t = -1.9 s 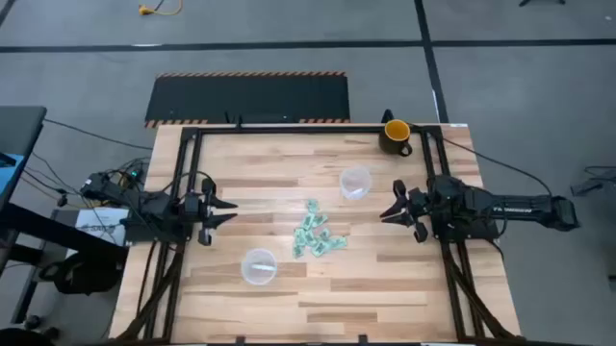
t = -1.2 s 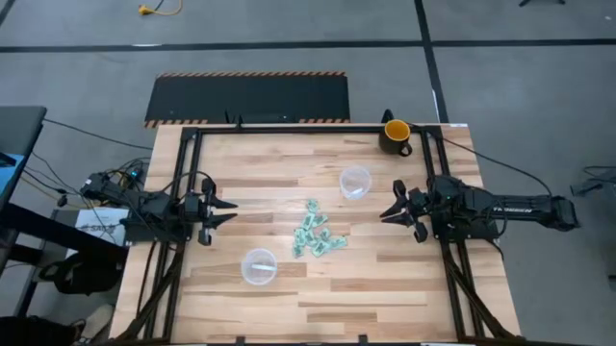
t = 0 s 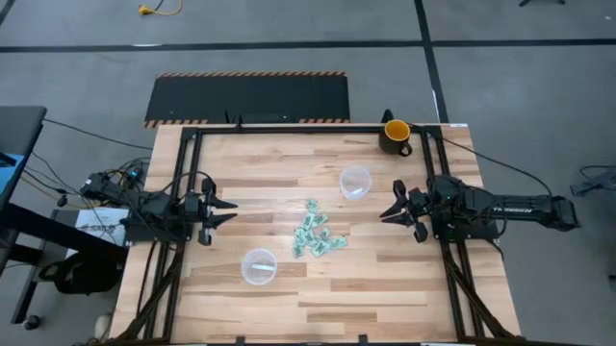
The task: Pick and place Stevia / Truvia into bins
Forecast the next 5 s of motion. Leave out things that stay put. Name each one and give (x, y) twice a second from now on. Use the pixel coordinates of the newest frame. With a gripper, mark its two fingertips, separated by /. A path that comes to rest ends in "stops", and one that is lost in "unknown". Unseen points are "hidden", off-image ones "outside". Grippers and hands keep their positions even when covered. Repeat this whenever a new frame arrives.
robot's right gripper: (381, 221)/(380, 218) (381, 221)/(380, 218) (381, 221)/(380, 218) (381, 221)/(380, 218) (381, 220)/(380, 216) (386, 210)/(385, 206) (388, 208)/(387, 204) (389, 198)/(388, 194) (387, 186)/(387, 182) (391, 183)/(391, 179) (379, 193)/(379, 189)

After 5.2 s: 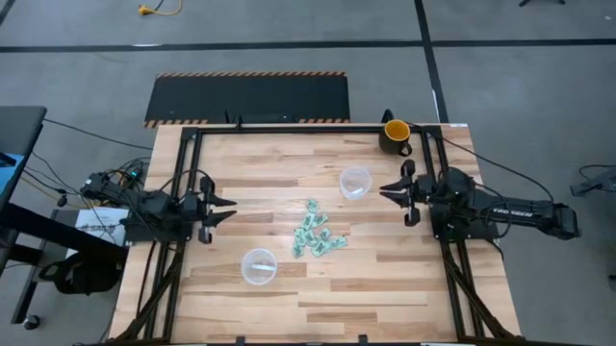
robot's left gripper: (236, 205)/(236, 212) (236, 205)/(236, 212) (238, 215)/(237, 222) (243, 213)/(242, 221) (259, 221)/(258, 228) stops
robot's right gripper: (380, 191)/(380, 188) (381, 191)/(380, 188) (377, 203)/(377, 199) (374, 202)/(374, 199) (360, 211)/(360, 208) (349, 217)/(348, 213) (342, 219)/(342, 216) (344, 232)/(342, 219) (344, 244)/(340, 231) (344, 247)/(340, 236) (341, 249)/(338, 238)

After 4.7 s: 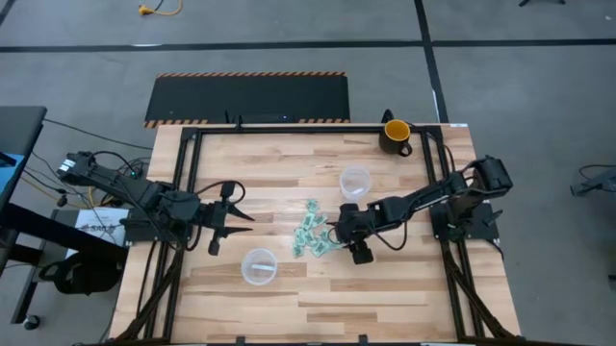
robot's right gripper: (343, 247)/(340, 236) (339, 249)/(336, 238) (341, 246)/(340, 240) (348, 244)/(347, 240) (355, 228)/(354, 225) (359, 202)/(358, 201) (360, 179)/(360, 178) (361, 179)/(361, 176) (362, 179)/(362, 177) (359, 179)/(359, 175) (357, 185)/(358, 175)

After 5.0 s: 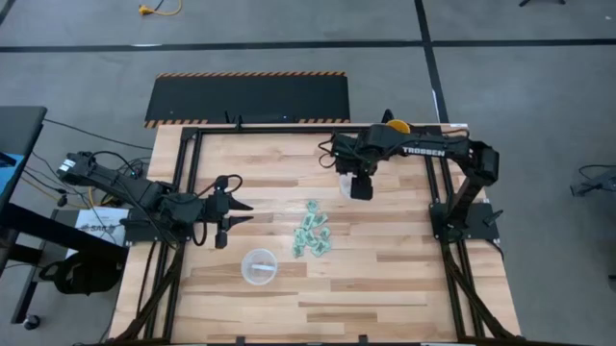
robot's right gripper: (357, 185)/(358, 175) (333, 206)/(334, 196) (328, 224)/(331, 214) (324, 236)/(328, 226) (323, 240)/(327, 231) stops

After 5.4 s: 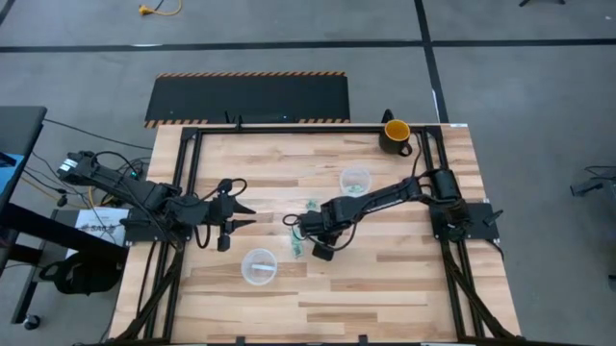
robot's right gripper: (325, 237)/(327, 233) (326, 233)/(326, 231) (325, 238)/(326, 232) (324, 236)/(326, 228) (324, 236)/(325, 230) (323, 239)/(325, 230) (326, 238)/(327, 230) (330, 234)/(331, 232) (337, 224)/(337, 224) (348, 193)/(348, 193) (357, 181)/(357, 181)

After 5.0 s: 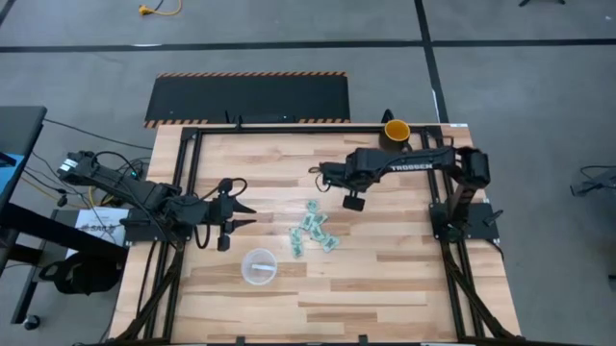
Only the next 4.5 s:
robot's right gripper: (357, 181)/(357, 181) (357, 178)/(357, 175) (348, 188)/(348, 179) (320, 196)/(317, 187) (311, 195)/(309, 186) (312, 205)/(310, 196) (313, 210)/(310, 201) (314, 207)/(313, 204) (325, 193)/(324, 192) (344, 183)/(344, 181)

